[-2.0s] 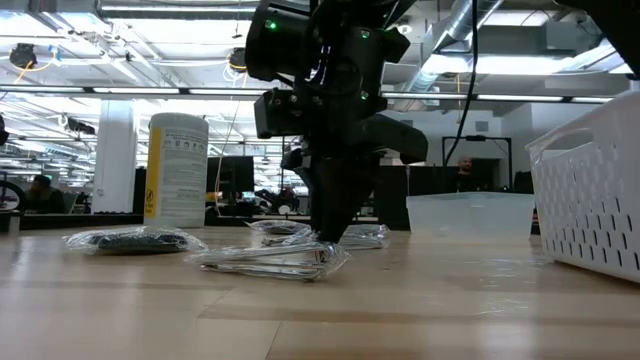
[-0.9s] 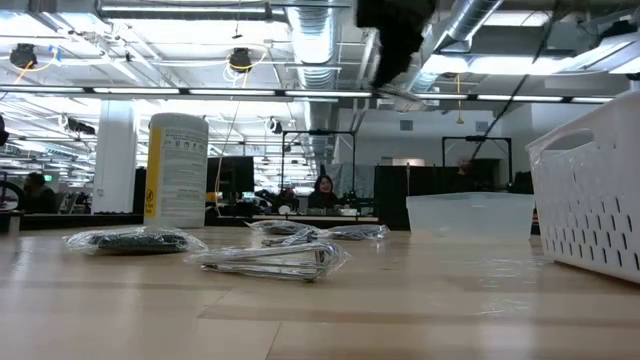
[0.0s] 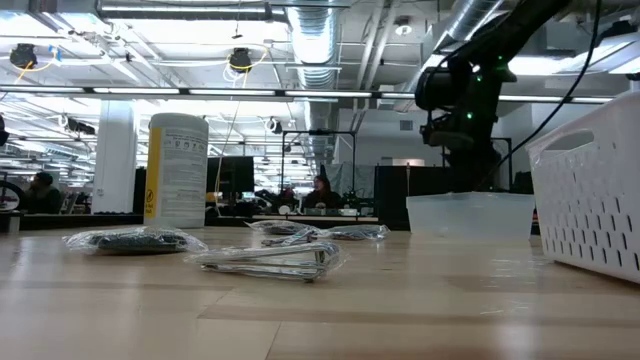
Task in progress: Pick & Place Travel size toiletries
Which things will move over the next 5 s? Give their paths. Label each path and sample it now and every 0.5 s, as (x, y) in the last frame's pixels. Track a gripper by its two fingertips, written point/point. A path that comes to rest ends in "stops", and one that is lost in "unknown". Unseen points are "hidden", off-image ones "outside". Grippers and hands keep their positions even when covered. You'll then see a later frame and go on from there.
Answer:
clear packet of cotton swabs: (474, 203) (474, 227) stops
clear packet of cotton swabs: (294, 239) (294, 239) (294, 239) (294, 239) (294, 239) (294, 239) (295, 239) (299, 240) (298, 241) (291, 229) (282, 209)
robot's right gripper: (455, 198)/(457, 199) (453, 206)/(457, 206) (447, 185)/(452, 186) (358, 76)/(364, 84) (283, 93)/(277, 99) (288, 177)/(266, 175) (297, 234)/(273, 229) (300, 221)/(279, 217) (310, 229)/(286, 225) (308, 249)/(291, 246) (299, 241)/(295, 240)

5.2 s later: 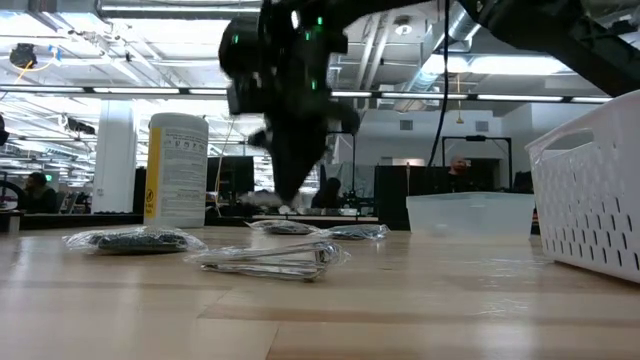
clear packet of cotton swabs: (278, 201) (310, 114) (370, 125) (436, 178) (458, 205) (455, 218) (450, 227) stops
robot's right gripper: (285, 205)/(282, 205) (310, 98)/(309, 99) (370, 124)/(370, 125) (438, 181)/(440, 181) (457, 196)/(459, 196) (459, 220)/(462, 219) (455, 222)/(466, 220) (405, 160)/(416, 162) (337, 73)/(348, 90) outside/(312, 32) (287, 158)/(305, 177)

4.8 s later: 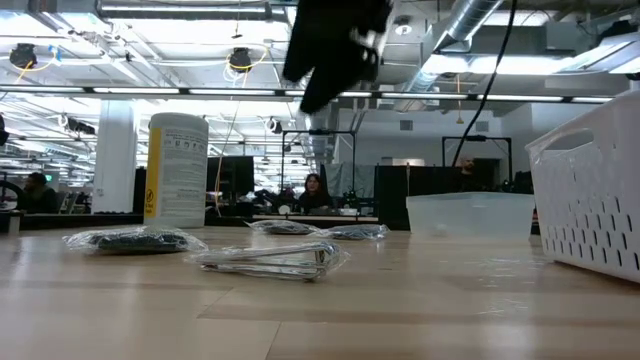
clear packet of cotton swabs: (270, 261) (274, 267) (261, 267) (269, 264) (283, 259) (299, 253) (300, 145) (342, 134) (420, 173) (457, 199) (462, 210)
robot's right gripper: (283, 73)/(300, 105) (298, 255)/(315, 253) (226, 140)/(265, 174) (218, 251)/(278, 263) (326, 287)/(349, 274) (338, 280)/(341, 277) (326, 160)/(329, 163) (359, 136)/(361, 137) (429, 175)/(431, 174) (473, 193)/(476, 192) (470, 201)/(474, 200)

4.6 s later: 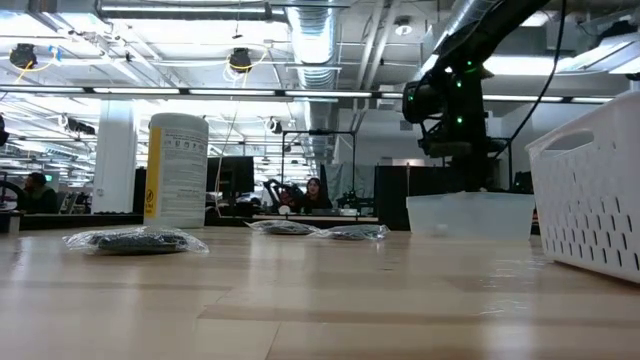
clear packet of cotton swabs: (462, 203) (462, 211) (462, 220) stops
robot's left gripper: outside outside outside outside outside outside outside (250, 75)/(255, 63) (286, 141)/(298, 129) (297, 183)/(309, 175) (286, 211)/(303, 207)
robot's right gripper: (471, 198)/(474, 197) (470, 201)/(475, 200) (464, 196)/(475, 193) (418, 122)/(428, 126) (349, 34)/(356, 50) outside outside outside outside outside outside

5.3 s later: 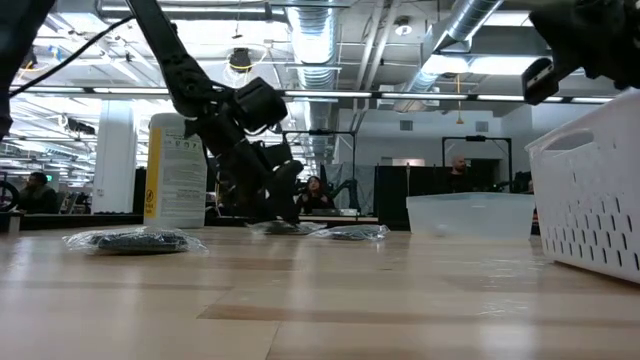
clear packet of black items: (285, 228) (295, 227) (293, 207) hidden hidden hidden hidden hidden hidden hidden hidden
clear packet of black items: (136, 240) (136, 240) (136, 240) (136, 240) (136, 240) (136, 240) (136, 240) (135, 239) (134, 238) (133, 237) (148, 213)
robot's left gripper: (283, 229)/(301, 227) (285, 245)/(291, 244) (292, 215)/(292, 215) (309, 109)/(310, 109) outside outside outside outside (183, 87)/(180, 46) (190, 210)/(193, 212) (177, 244)/(179, 249)
robot's right gripper: (533, 11)/(533, 11) (530, 27)/(530, 27) (529, 28)/(529, 28) (529, 29)/(529, 29) (529, 32)/(529, 32) (529, 33)/(529, 33) stops

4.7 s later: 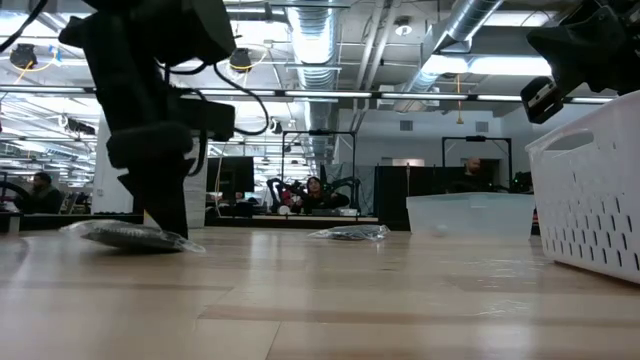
clear packet of black items: (132, 236) (159, 197) (186, 158) (68, 8) hidden hidden hidden hidden hidden hidden hidden
clear packet of black items: (351, 232) (351, 232) (351, 232) (351, 232) (351, 232) (351, 232) (351, 232) (351, 232) (356, 232) (354, 226) (340, 178)
robot's left gripper: (180, 236)/(182, 245) (179, 245)/(179, 246) (219, 150)/(219, 150) (85, 2)/(85, 1) outside outside (282, 63)/(293, 36) (324, 174)/(348, 166) (319, 234)/(346, 232) (334, 244)/(342, 243) (345, 198)/(345, 198)

